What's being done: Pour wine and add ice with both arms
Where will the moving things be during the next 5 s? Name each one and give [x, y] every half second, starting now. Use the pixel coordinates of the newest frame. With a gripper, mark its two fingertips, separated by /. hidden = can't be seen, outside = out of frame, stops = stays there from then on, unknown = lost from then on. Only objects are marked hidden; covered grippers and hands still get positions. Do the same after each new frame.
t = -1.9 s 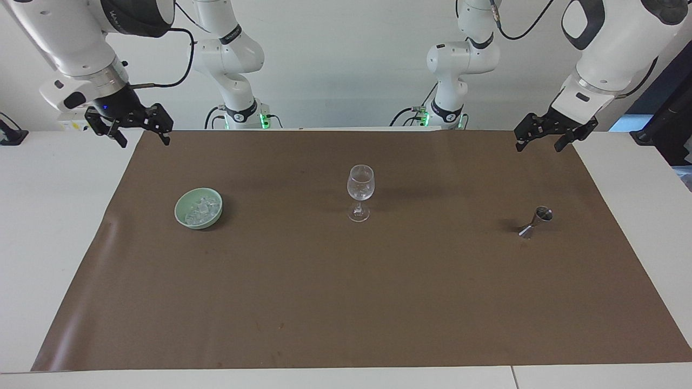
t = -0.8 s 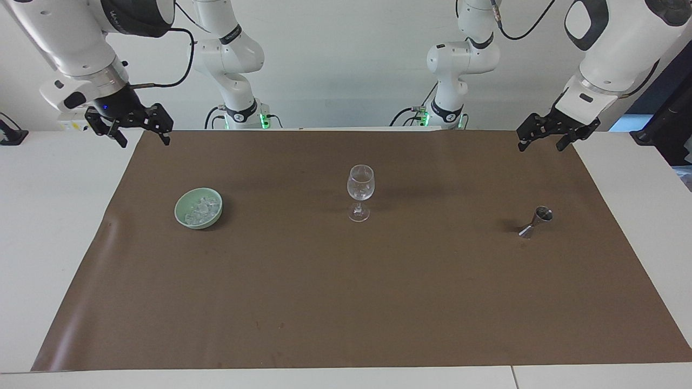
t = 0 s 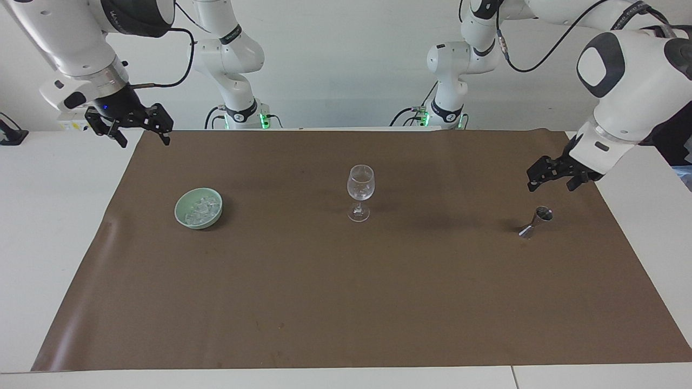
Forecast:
robot's left gripper: [533, 188]/[569, 188] [545, 211]/[579, 208] [545, 196]/[573, 189] [551, 201]/[566, 184] [578, 216]/[571, 192] [595, 229]/[576, 203] [568, 222]/[547, 199] [552, 222]/[528, 202] [550, 233]/[523, 214] stops

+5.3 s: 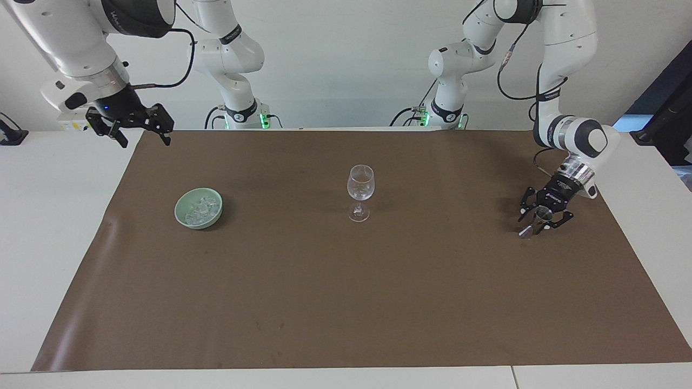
steel jigger: [535, 223] [536, 220] [540, 214] [528, 201] [506, 193] [469, 183] [432, 179] [396, 175] [389, 177] [386, 179] [382, 181]
robot's left gripper: [539, 234]/[521, 222] [537, 230]/[531, 226] [542, 224]/[535, 220] [524, 211]/[518, 206] [505, 204]/[498, 199] [469, 196]/[463, 190] [417, 189]/[412, 184] [396, 187]/[392, 183] [389, 188]/[387, 184] [386, 188]/[383, 185] [380, 191]/[379, 188]

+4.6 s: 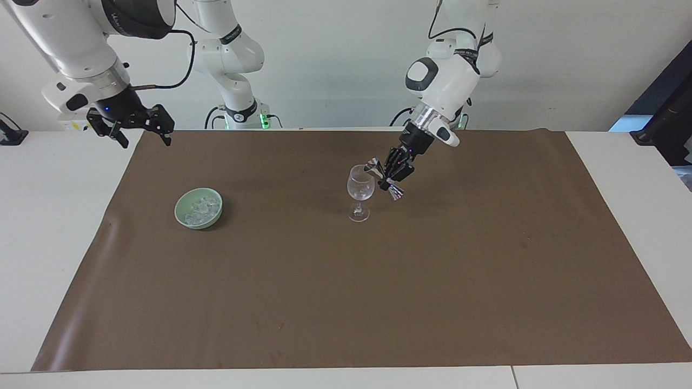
robot's right gripper: [127, 145]/[167, 143] [127, 145]/[167, 143] [127, 145]/[167, 143] [127, 145]/[167, 143] [127, 145]/[167, 143] [131, 157]/[170, 155] [156, 182]/[191, 178] [173, 210]/[205, 205] [181, 212]/[212, 206] stops

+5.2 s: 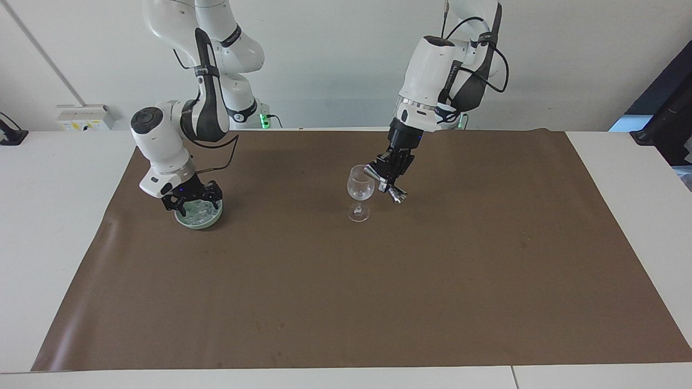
steel jigger: [385, 183] [384, 182] [383, 182] [387, 182] [400, 185] [452, 193] [517, 201] [550, 210] [543, 219] [535, 223] [533, 223]
robot's left gripper: [383, 191]/[387, 190] [383, 191]/[387, 190] [381, 190]/[386, 189] [385, 191]/[389, 189] [395, 194]/[397, 190] [450, 204]/[447, 199] [521, 213]/[515, 207] [550, 223]/[542, 219] [547, 229]/[539, 227] [535, 233]/[527, 230] [535, 234]/[527, 231]

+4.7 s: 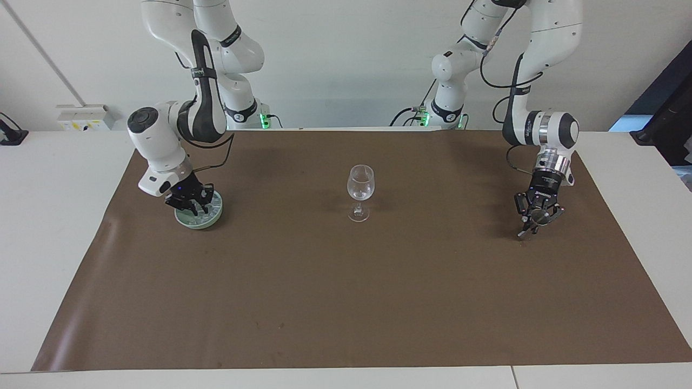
clear ice cube: [201, 211] [198, 208] [195, 202] [231, 183] [299, 158] [348, 156] [360, 163] [364, 169] [363, 183] [362, 190] [361, 191]
robot's left gripper: [536, 233]/[528, 231] [533, 233]/[526, 231] [536, 232]/[522, 227] [546, 221]/[517, 208] [556, 209]/[532, 193] [583, 196]/[571, 178] [575, 201]/[582, 184] [519, 189]/[543, 176] [516, 168]/[547, 161] [515, 155]/[548, 153] [509, 153]/[543, 151]
robot's right gripper: [197, 214]/[205, 212] [196, 211]/[204, 209] [192, 207]/[201, 205] [225, 189]/[235, 187] [294, 161]/[305, 160] [346, 158]/[356, 158] [360, 169]/[369, 168] [360, 174]/[369, 173] [359, 174]/[369, 173] [354, 172]/[369, 171] [316, 162]/[340, 162]

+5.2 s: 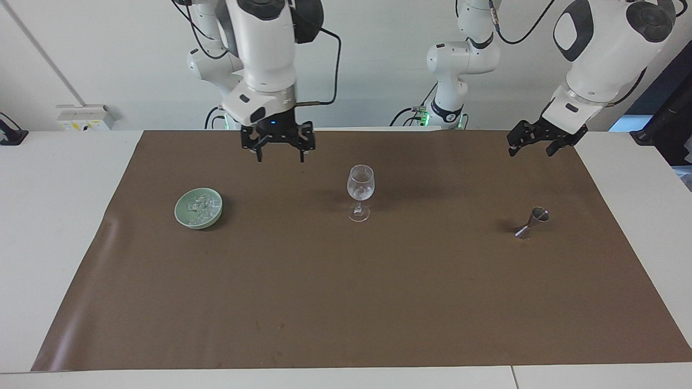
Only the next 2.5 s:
robot's right gripper: [263, 159]/[301, 160] [184, 142]/[225, 144] [151, 141]/[192, 140] [135, 139]/[176, 140] stops

